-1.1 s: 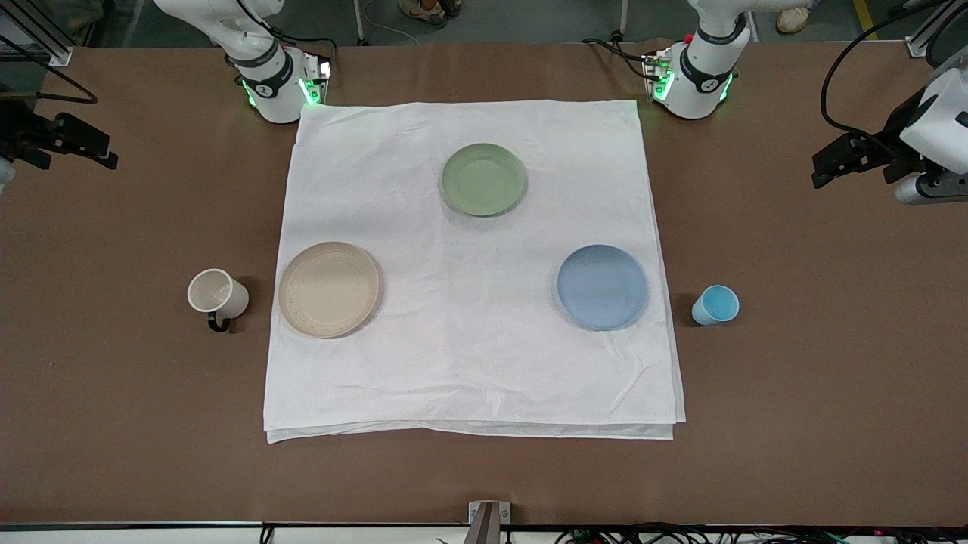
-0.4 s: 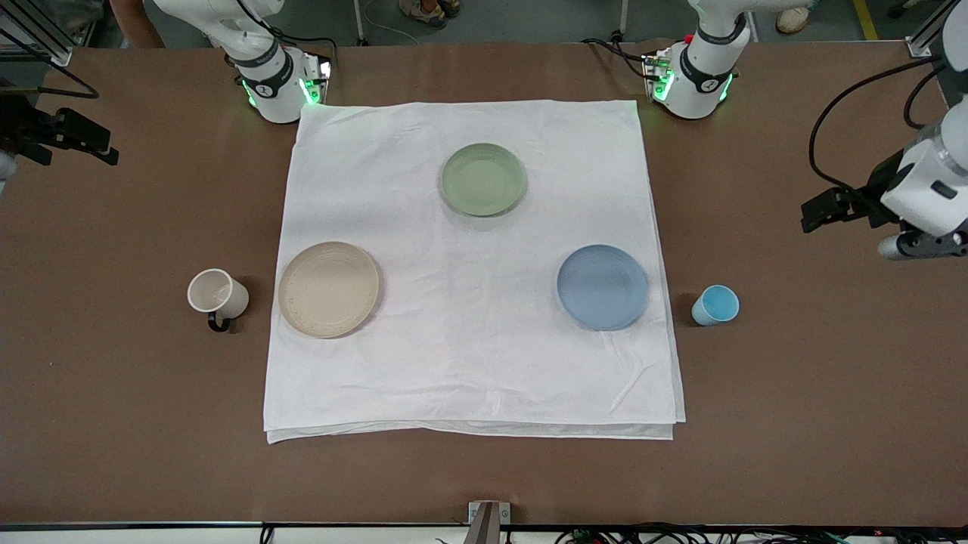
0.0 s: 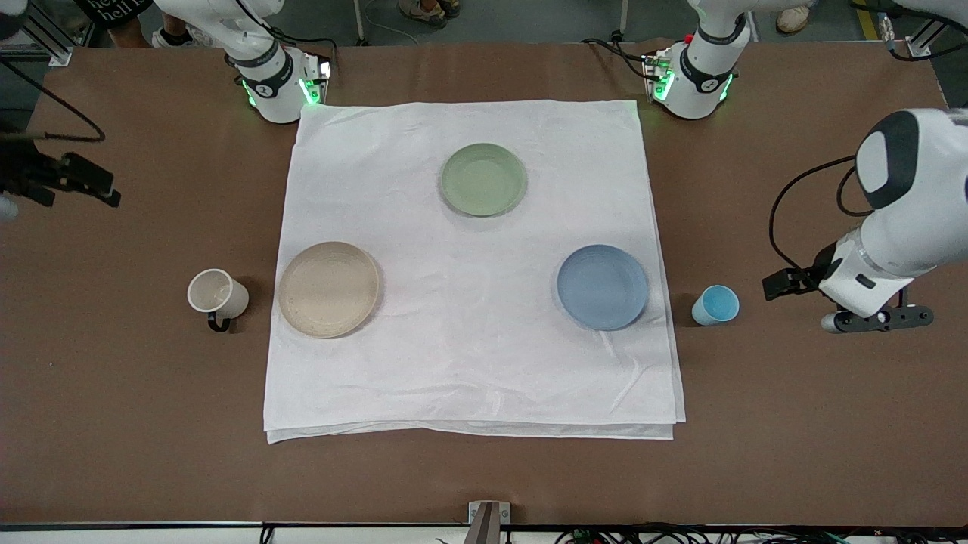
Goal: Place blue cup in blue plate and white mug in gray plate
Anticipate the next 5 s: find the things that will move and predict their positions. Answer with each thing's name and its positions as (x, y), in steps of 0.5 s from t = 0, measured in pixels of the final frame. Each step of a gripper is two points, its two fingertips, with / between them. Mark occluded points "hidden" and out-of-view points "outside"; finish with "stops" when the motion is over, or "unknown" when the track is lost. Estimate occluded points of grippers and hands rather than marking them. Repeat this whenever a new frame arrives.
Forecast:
white mug with black handle: (218, 296) (218, 296) (219, 296) (253, 286) (287, 276) (321, 266) (331, 269) stops
blue cup: (715, 305) (715, 305) (714, 305) (686, 297) (658, 289) (630, 281) (613, 278) stops
robot's left gripper: (769, 295)/(820, 291) (732, 308)/(767, 305) (722, 309)/(745, 306) (729, 311)/(731, 311) (685, 290)/(687, 289) (643, 280)/(645, 280) (622, 276)/(626, 274) (630, 294)/(659, 283) (742, 286)/(792, 275) (817, 224)/(879, 219) (814, 175)/(880, 172)
robot's right gripper: (56, 202)/(117, 201) (146, 312)/(193, 312) (196, 321)/(230, 322) (211, 318)/(226, 318) (233, 307)/(241, 307) (309, 288)/(317, 290) (322, 289)/(330, 291) (296, 295)/(325, 300) (153, 283)/(201, 282) (71, 243)/(127, 241) (74, 230)/(130, 228)

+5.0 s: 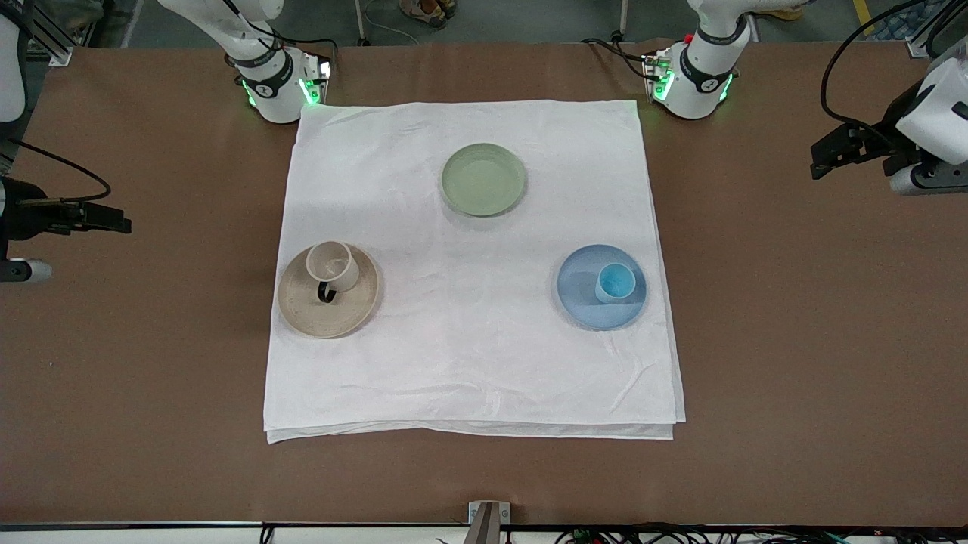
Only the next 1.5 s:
robot's right gripper: (73, 229)/(129, 227) (54, 204)/(114, 203) (46, 166)/(107, 164) (60, 155)/(121, 153)

